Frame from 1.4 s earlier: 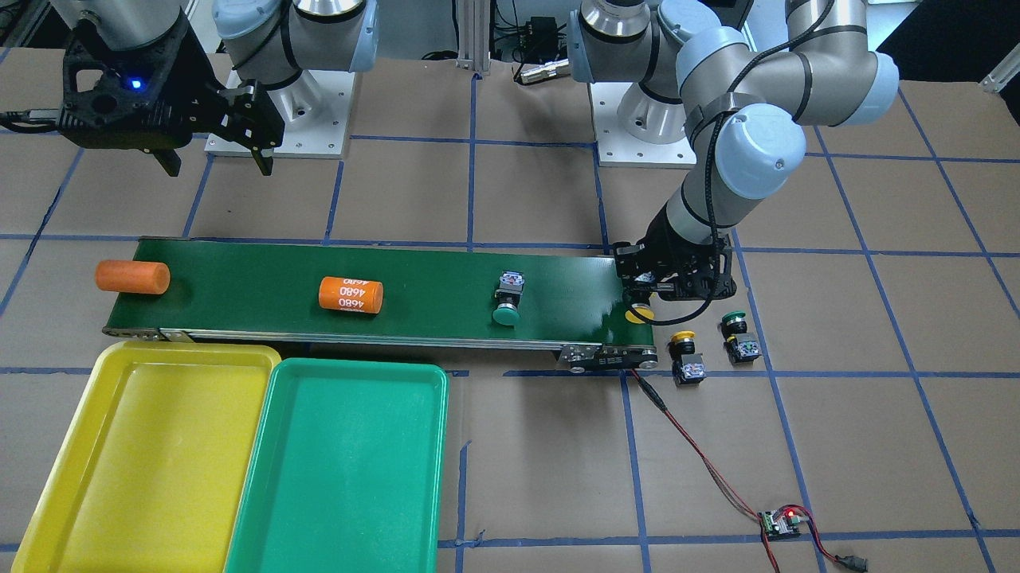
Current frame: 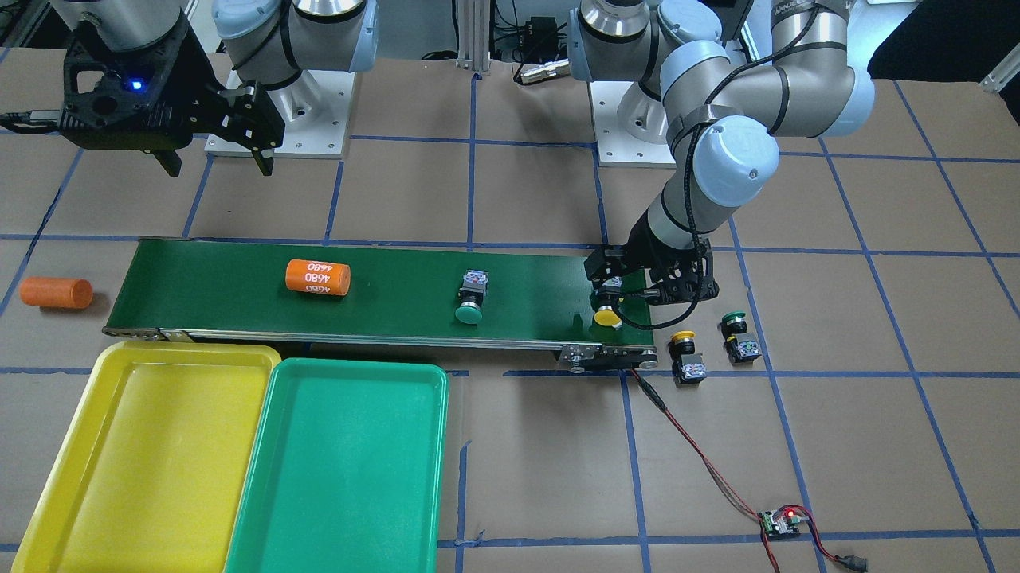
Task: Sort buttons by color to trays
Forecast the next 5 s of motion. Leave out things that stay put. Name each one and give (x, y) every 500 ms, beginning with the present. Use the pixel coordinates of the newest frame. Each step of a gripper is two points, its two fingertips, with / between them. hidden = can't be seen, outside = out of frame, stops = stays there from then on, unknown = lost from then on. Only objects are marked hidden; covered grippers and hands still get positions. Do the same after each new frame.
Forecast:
orange cylinder with white digits: (317, 279) (304, 280) (290, 282) (276, 283) (262, 283) (248, 283) (234, 283) (220, 282) (206, 282) (189, 281) (172, 280)
green push button: (472, 296) (459, 296) (446, 296) (433, 295) (420, 294) (406, 293) (392, 293) (379, 293) (365, 293) (350, 292) (335, 291)
yellow push button: (609, 301) (596, 300) (583, 298) (570, 298) (557, 297) (544, 296) (531, 296) (516, 296) (502, 296) (488, 295) (474, 294)
green push button: (739, 337) (739, 337) (739, 337) (739, 337) (739, 337) (739, 337) (730, 332) (709, 321) (689, 309) (653, 301) (624, 297)
robot's left gripper: (651, 277)/(601, 282) (692, 279)/(635, 284) (796, 292)/(740, 292) (802, 311)/(749, 310) (787, 329)/(737, 328) (774, 337)/(728, 338) (755, 341)/(734, 342) (765, 340)/(742, 341) (702, 315)/(677, 317) (652, 301)/(627, 300) (644, 300)/(619, 300)
robot's right gripper: (267, 170)/(182, 171) (268, 170)/(183, 171) (268, 169)/(183, 171) (267, 170)/(182, 172) (269, 170)/(185, 172) (269, 171)/(186, 174) (264, 174)/(180, 177) (244, 223)/(167, 226) (267, 254)/(200, 255) (292, 261)/(230, 264) (318, 277)/(260, 282)

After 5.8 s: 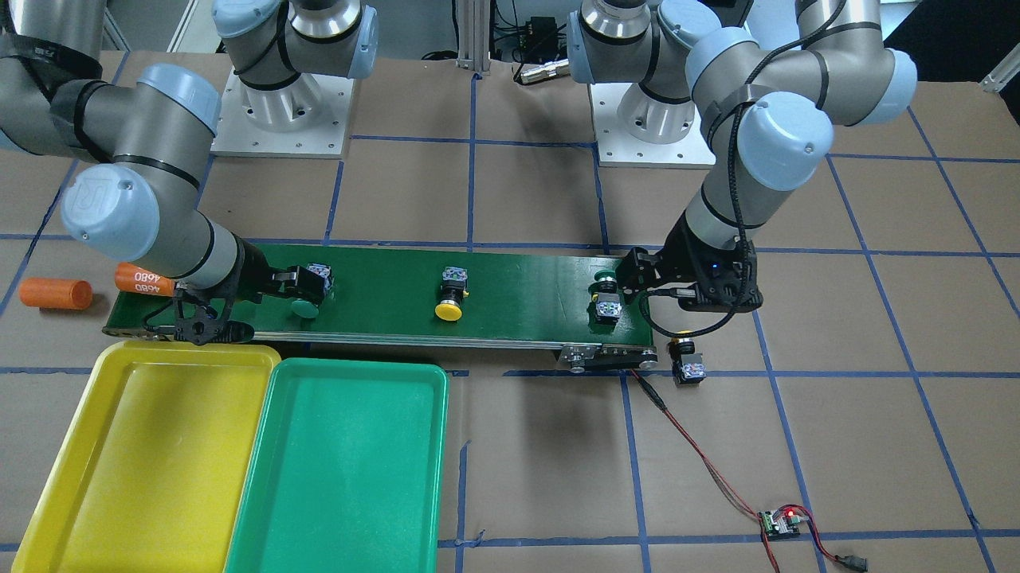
orange cylinder with white digits: (147, 280) (134, 279) (122, 279) hidden hidden hidden (113, 251) hidden hidden (113, 251) (113, 251)
green push button: (312, 291) (301, 290) (289, 288) (271, 305) (279, 347) (300, 399) (317, 441) stops
yellow push button: (451, 293) (437, 293) (424, 293) (409, 292) (395, 291) (381, 291) (367, 291) (353, 290) (338, 289) (324, 288) (310, 288)
green push button: (606, 299) (592, 298) (578, 298) (564, 297) (550, 296) (536, 295) (522, 294) (509, 294) (495, 294) (481, 293) (468, 293)
yellow push button: (687, 358) (687, 358) (687, 358) (687, 358) (689, 358) (693, 358) (698, 351) (703, 317) (671, 304) (638, 291) (628, 292)
robot's left gripper: (696, 299)/(637, 298) (778, 314)/(720, 317) (761, 339)/(708, 344) (738, 348)/(688, 353) (724, 354)/(676, 358) (704, 361)/(672, 364) (714, 361)/(692, 362) (715, 320)/(690, 320) (659, 297)/(634, 295) (650, 297)/(626, 295) (647, 299)/(623, 296)
robot's right gripper: (321, 298)/(266, 297) (324, 299)/(270, 294) (310, 291)/(283, 288) (288, 297)/(263, 295) (298, 387)/(271, 386) (330, 437)/(298, 435) (315, 429)/(252, 423) (310, 343)/(247, 341) (320, 294)/(261, 293) (332, 289)/(276, 288) (337, 281)/(283, 279)

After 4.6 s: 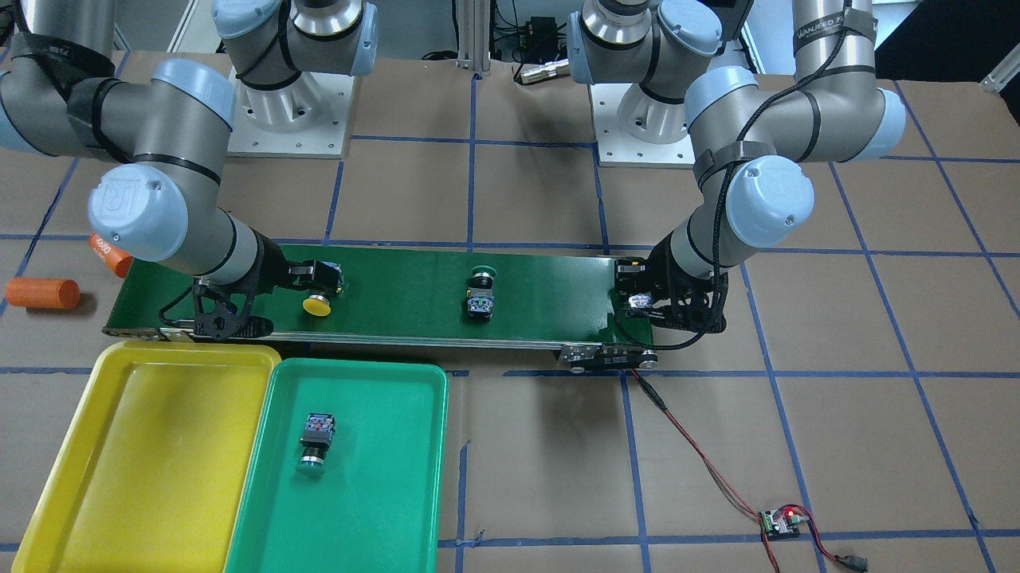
yellow push button: (322, 288) (308, 288) (277, 298) (235, 313) (197, 348) (162, 391) (143, 414) stops
green push button: (480, 293) (466, 293) (452, 292) (439, 292) (425, 291) (411, 290) (396, 289) (382, 289) (367, 288) (352, 288) (337, 288)
yellow push button: (634, 290) (627, 292) (616, 293) (602, 294) (588, 294) (575, 293) (560, 293) (546, 292) (531, 291) (517, 291) (503, 291)
robot's left gripper: (650, 298)/(626, 295) (648, 299)/(622, 295) (679, 295)/(621, 288) (750, 230)/(679, 227) (752, 180)/(679, 181) stops
robot's right gripper: (333, 288)/(277, 287) (337, 280)/(283, 279) (322, 280)/(280, 279) (274, 296)/(248, 294) (207, 371)/(177, 370) (162, 395)/(131, 396) (164, 393)/(99, 394) (208, 308)/(146, 311) (271, 277)/(214, 280) (292, 283)/(238, 286) (299, 287)/(247, 290)

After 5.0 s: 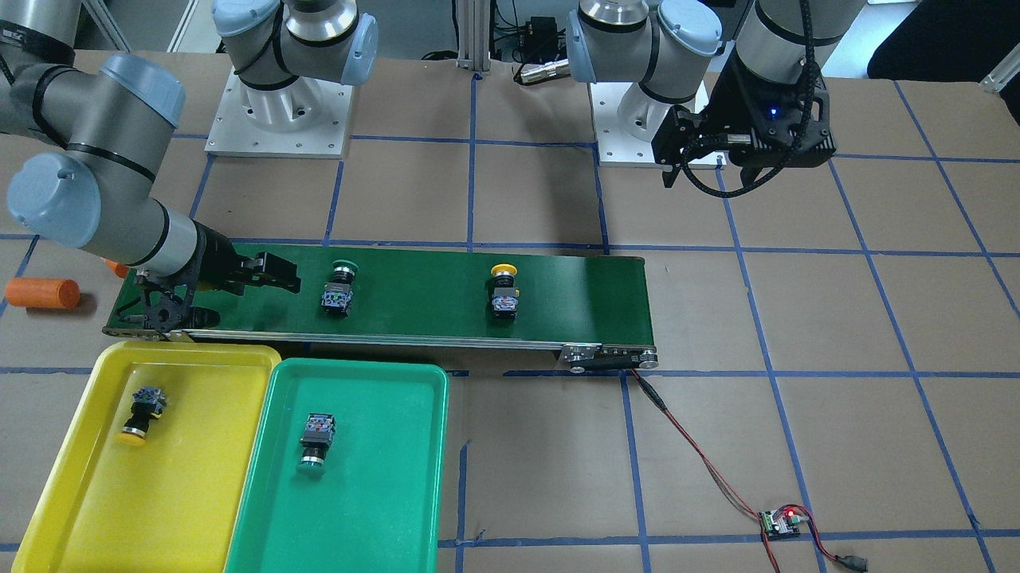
green push button: (338, 288) (324, 287) (311, 287) (297, 286) (282, 286) (267, 285) (236, 285) (265, 325) (329, 389) (360, 422) (367, 430)
yellow push button: (504, 291) (490, 291) (475, 290) (461, 289) (447, 289) (433, 288) (418, 288) (404, 288) (390, 287) (376, 286) (361, 286)
robot's right gripper: (299, 287)/(247, 290) (301, 287)/(250, 290) (299, 287)/(248, 289) (299, 287)/(247, 288) (293, 287)/(240, 287) (290, 289)/(242, 288) (255, 291)/(231, 290) (248, 340)/(221, 339) (352, 408)/(323, 408) (363, 420)/(308, 418) (284, 358)/(217, 357)

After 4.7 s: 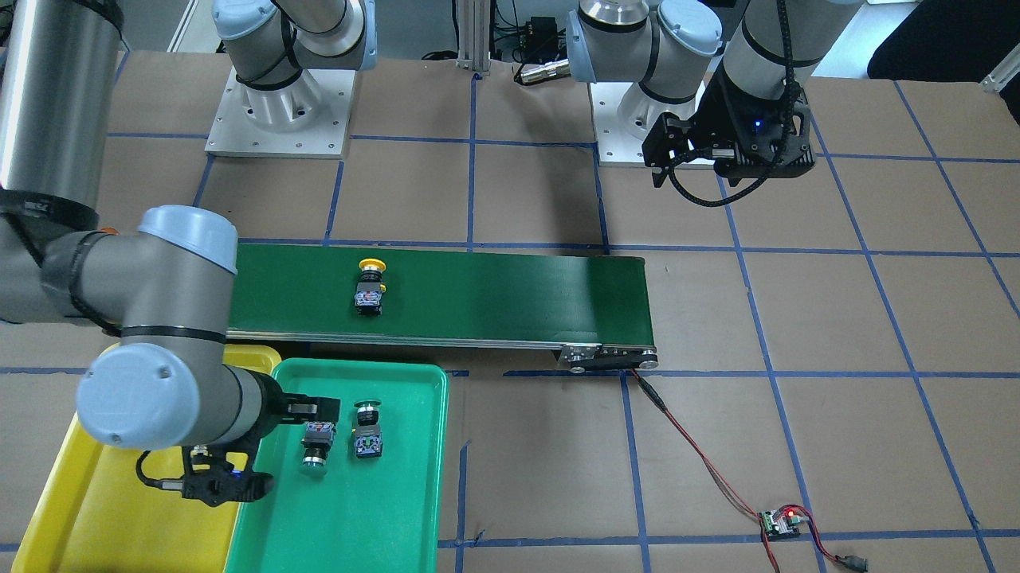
yellow push button: (370, 286) (356, 286) (342, 285) (328, 285) (314, 284) (300, 283) (286, 283) (272, 282) (254, 283) (235, 285) (218, 334)
robot's right gripper: (330, 408)/(264, 406) (268, 329)/(204, 327) (272, 287)/(212, 287) (263, 289)/(206, 290) (276, 286)/(223, 287) (279, 286)/(226, 286) (279, 286)/(226, 287) (281, 287)/(229, 286) (282, 290)/(232, 289) (256, 297)/(231, 297) (212, 325)/(184, 325)

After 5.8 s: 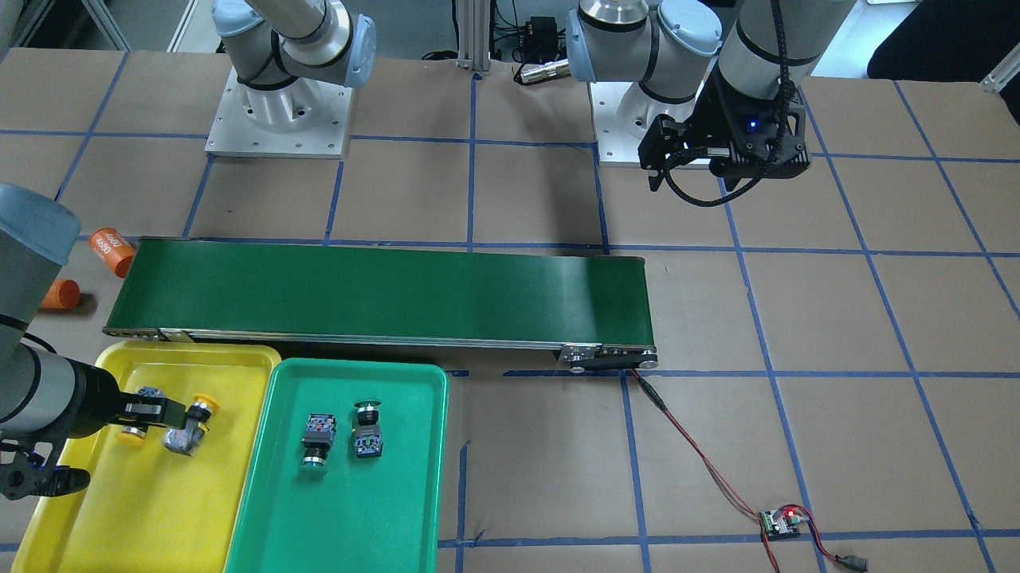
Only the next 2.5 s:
robot's right gripper: (184, 422)/(148, 420) (181, 381)/(112, 378) (252, 212)/(175, 211) (243, 155)/(157, 154) (255, 195)/(167, 195) (265, 219)/(179, 220)

